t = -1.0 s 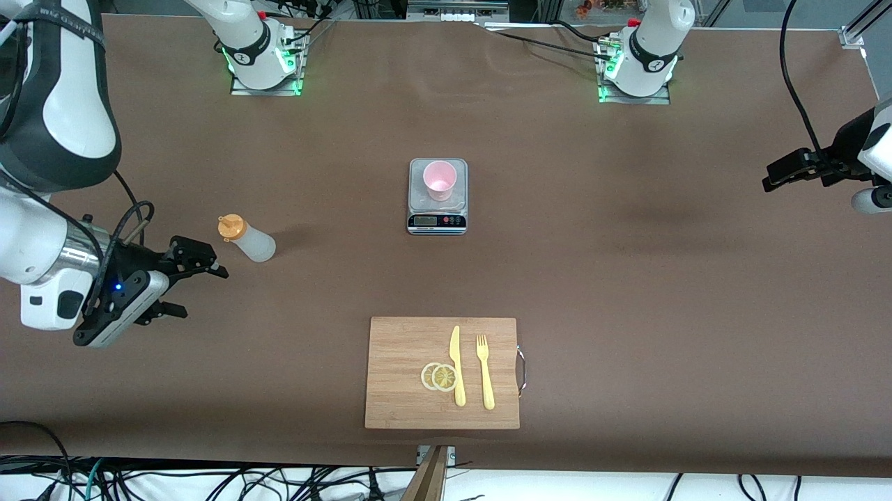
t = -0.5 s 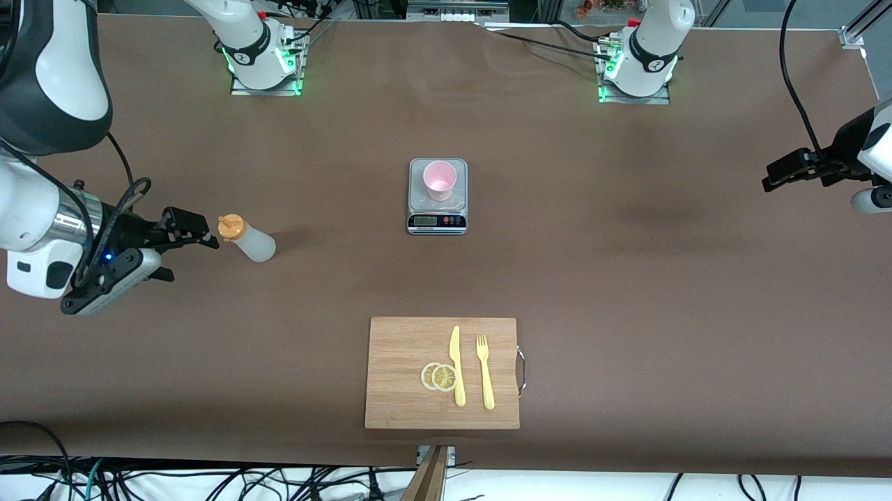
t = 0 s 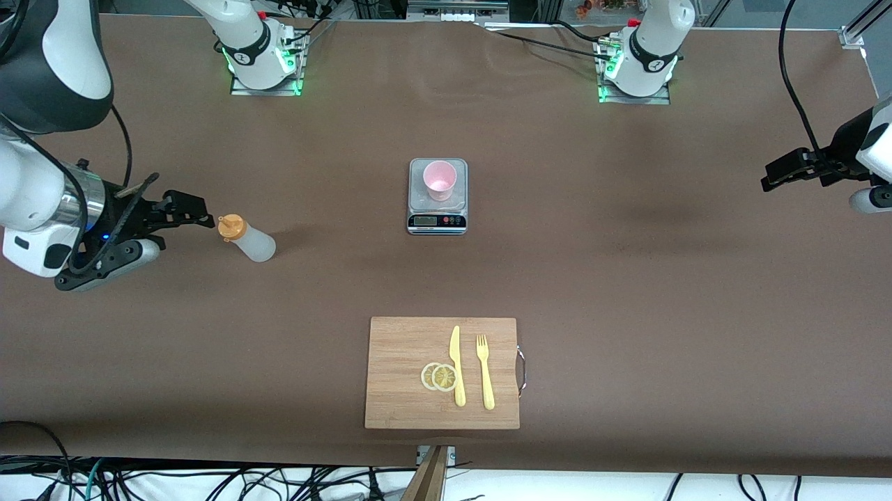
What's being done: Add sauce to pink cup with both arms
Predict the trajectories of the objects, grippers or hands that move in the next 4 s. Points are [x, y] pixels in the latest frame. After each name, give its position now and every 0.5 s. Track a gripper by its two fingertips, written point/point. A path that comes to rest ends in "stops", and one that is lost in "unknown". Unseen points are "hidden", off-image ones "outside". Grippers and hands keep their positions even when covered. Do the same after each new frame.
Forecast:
robot's right gripper: [163, 245]/[209, 224] [165, 228]/[213, 214] [158, 226]/[206, 213] [134, 224]/[184, 214] [73, 222]/[126, 219] [52, 218]/[107, 217] [52, 193]/[108, 194] [84, 177]/[139, 181] [83, 177]/[138, 181]

